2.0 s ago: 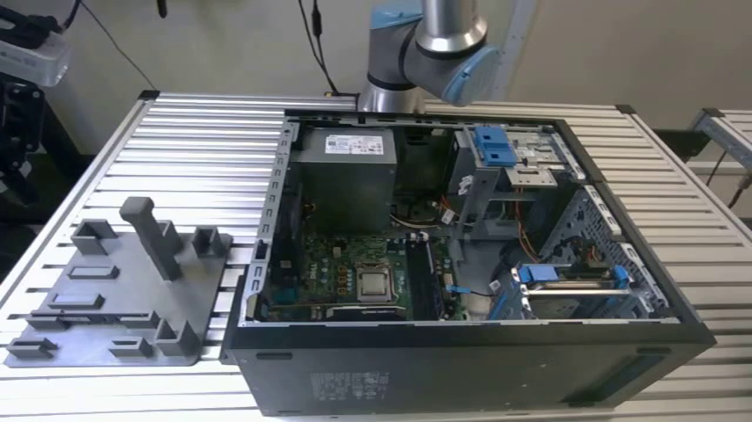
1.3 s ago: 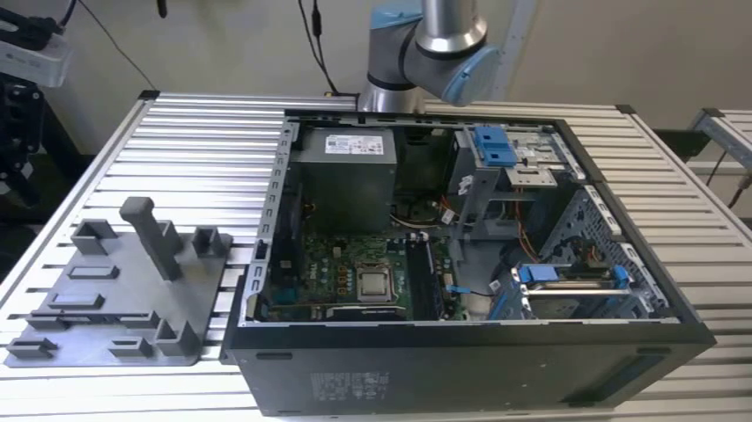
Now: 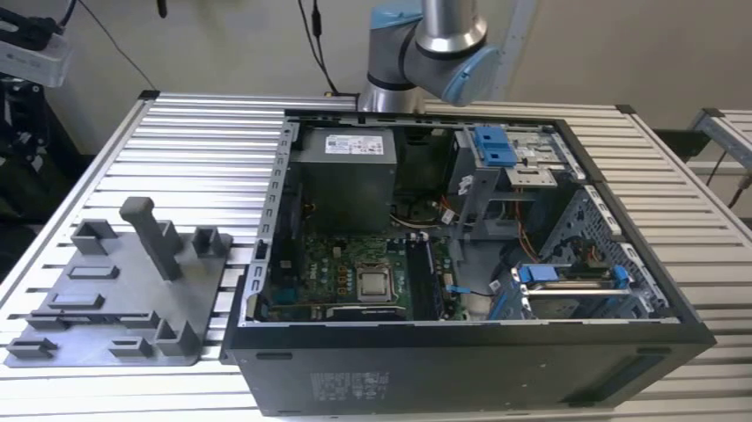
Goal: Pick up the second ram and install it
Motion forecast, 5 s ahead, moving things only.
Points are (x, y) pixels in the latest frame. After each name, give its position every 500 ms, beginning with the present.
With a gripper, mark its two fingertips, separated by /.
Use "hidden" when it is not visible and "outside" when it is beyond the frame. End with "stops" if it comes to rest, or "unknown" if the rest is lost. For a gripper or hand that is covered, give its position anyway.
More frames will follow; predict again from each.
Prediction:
gripper: (38, 195)/(16, 214) (38, 196)/(16, 215) (38, 199)/(18, 218) (36, 203)/(17, 223) (36, 206)/(18, 226) (36, 207)/(19, 227) (37, 208)/(20, 229) (39, 213)/(22, 234) (41, 220)/(24, 240) (43, 225)/(27, 245) (47, 230)/(31, 251)

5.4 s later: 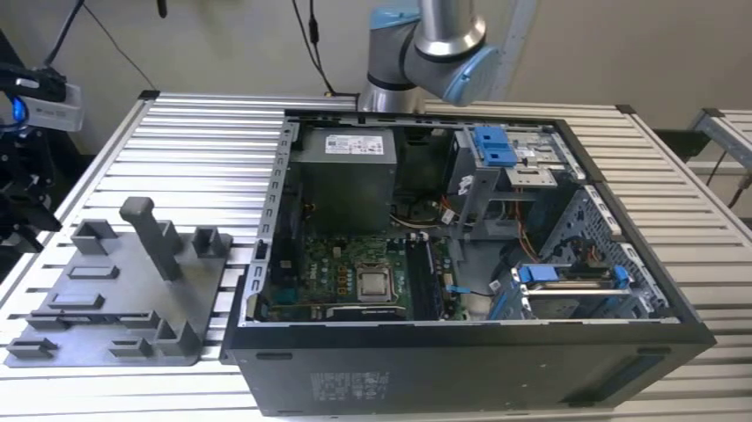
gripper: (49, 231)/(33, 252) (52, 237)/(37, 258) (55, 242)/(41, 262) (59, 247)/(46, 267) (60, 251)/(47, 272) (62, 257)/(49, 278) (65, 264)/(52, 285) (67, 270)/(55, 291) (70, 275)/(58, 296) (74, 280)/(62, 301) (76, 284)/(65, 305)

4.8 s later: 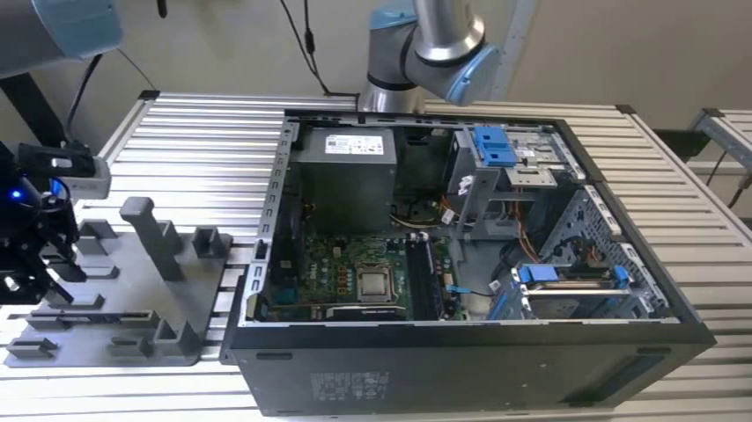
gripper: (76, 282)/(64, 303) (78, 286)/(67, 307) (81, 289)/(70, 310) (83, 292)/(73, 313) (85, 295)/(75, 316) (86, 298)/(76, 319) (87, 301)/(78, 321) (90, 304)/(81, 324) (91, 306)/(83, 327) stops

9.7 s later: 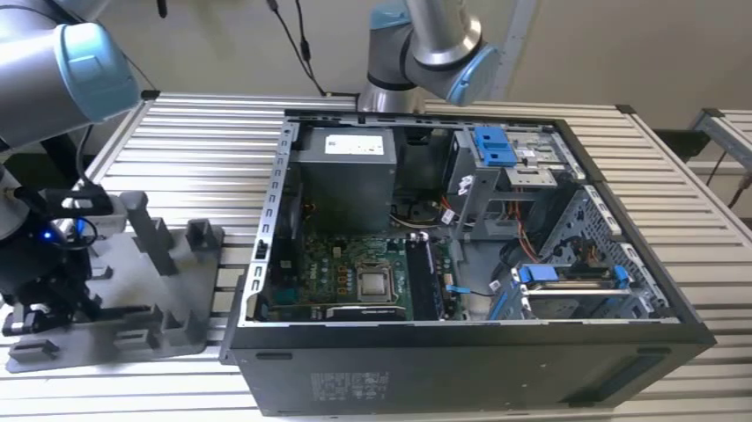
RAM stick: (90, 315) (88, 313) (86, 310) (83, 306) (80, 301) (78, 297) (76, 293) (74, 289) (72, 286) stops
gripper: (90, 317)/(89, 321) (87, 314)/(85, 317) (83, 310)/(82, 314) (80, 307)/(78, 310) (76, 302)/(75, 306) (73, 298)/(71, 302) (70, 294)/(69, 298) (69, 290)/(68, 293) (68, 288)/(67, 292) stops

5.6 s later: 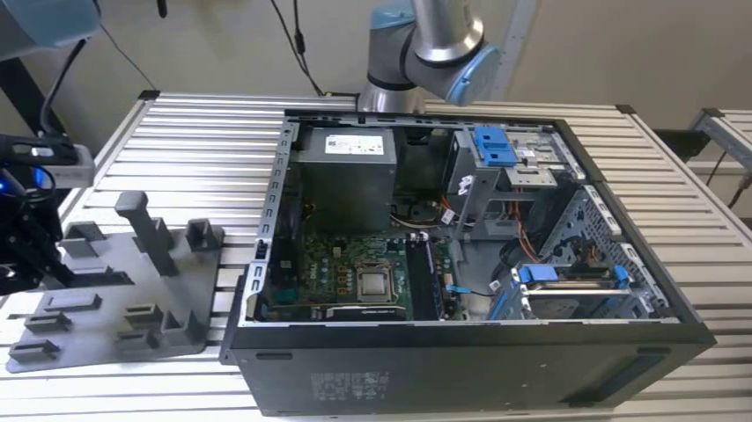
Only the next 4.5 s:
RAM stick: (67, 282) (65, 281) (64, 279) (62, 277) (59, 271) (56, 266) (53, 260) (50, 254) (47, 248) (43, 243)
gripper: (63, 283)/(61, 287) (61, 282)/(60, 285) (59, 279)/(57, 283) (57, 276)/(55, 280) (54, 271)/(52, 275) (51, 266)/(49, 270) (48, 260)/(46, 264) (45, 254)/(43, 258) (41, 249)/(39, 253) (36, 243)/(34, 247)

